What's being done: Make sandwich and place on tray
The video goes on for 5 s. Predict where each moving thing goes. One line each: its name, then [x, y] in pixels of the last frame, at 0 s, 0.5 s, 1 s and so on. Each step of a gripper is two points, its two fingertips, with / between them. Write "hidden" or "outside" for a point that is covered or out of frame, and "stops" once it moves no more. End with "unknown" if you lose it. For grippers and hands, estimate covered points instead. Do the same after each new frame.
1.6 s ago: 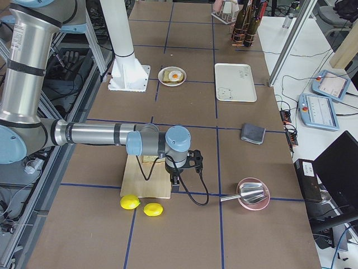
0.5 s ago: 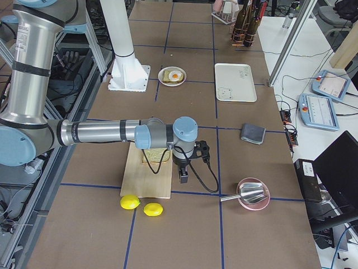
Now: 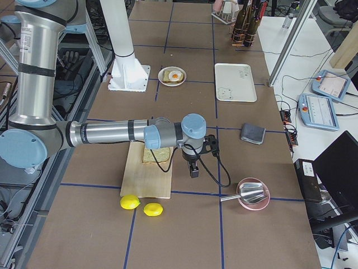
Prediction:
plain top bread slice: [156, 155] [156, 155] [156, 155] [156, 155] [156, 155] [156, 155] [156, 155] [156, 155] [154, 154] [153, 148] [159, 129]
robot's right gripper: [188, 156]/[192, 174] [185, 142]/[189, 159] [175, 141]/[176, 157] [169, 149]/[170, 162] [166, 152]/[167, 163] [164, 153]/[165, 164] [164, 155]/[164, 164] [164, 157]/[164, 163] [163, 159]/[163, 160] [160, 150]/[160, 150] [167, 128]/[168, 129]

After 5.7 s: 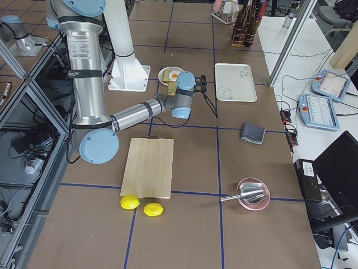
plain top bread slice: [175, 88] [170, 75] [170, 74] stops
robot's left gripper: outside outside outside outside outside outside outside outside outside [219, 3]/[212, 5] [207, 28]/[202, 30]
robot's right gripper: [186, 89]/[186, 90] [183, 74]/[183, 74] [176, 73]/[176, 73] [176, 75]/[176, 75] [177, 75]/[177, 78] [183, 72]/[183, 81] [199, 77]/[199, 89] [204, 102]/[208, 114] [193, 143]/[199, 158] [170, 172]/[171, 191] [166, 177]/[166, 197]

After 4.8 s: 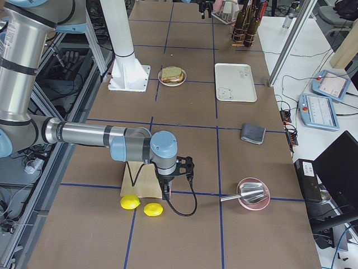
plain top bread slice: [172, 73] [172, 73] [172, 73] [172, 73] [172, 73] [172, 73] [171, 74] [173, 73] [182, 67] [197, 60] [211, 65]
round white plate: [172, 76] [172, 76] [172, 76] [172, 76] [172, 76] [172, 77] [172, 77] [174, 76] [182, 71] [199, 64] [213, 69]
bread slice with fried egg: [173, 77] [173, 77] [173, 77] [173, 77] [173, 77] [173, 77] [173, 78] [175, 77] [183, 72] [199, 64] [213, 69]
robot's left gripper: [213, 17]/[206, 18] [202, 38]/[199, 41] [191, 54]/[190, 57] [185, 62]/[184, 64] [182, 66]/[182, 68] [180, 67]/[180, 69] [178, 69]/[177, 70] [177, 69]/[177, 70] [184, 64]/[184, 65] [200, 56]/[200, 56] [212, 58]/[212, 58]

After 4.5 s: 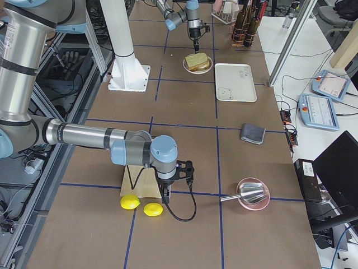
plain top bread slice: [196, 60] [211, 65] [226, 70] [236, 74] [236, 77] stops
round white plate: [198, 64] [212, 69] [226, 73] [236, 77] [236, 79] stops
bread slice with fried egg: [199, 64] [213, 69] [227, 73] [237, 77] [237, 79] stops
robot's left gripper: [199, 56]/[199, 56] [212, 58]/[212, 58] [226, 66]/[227, 66] [232, 68]/[233, 69] [230, 58]/[233, 61] [218, 36]/[218, 40] [216, 11]/[213, 17] outside outside stops

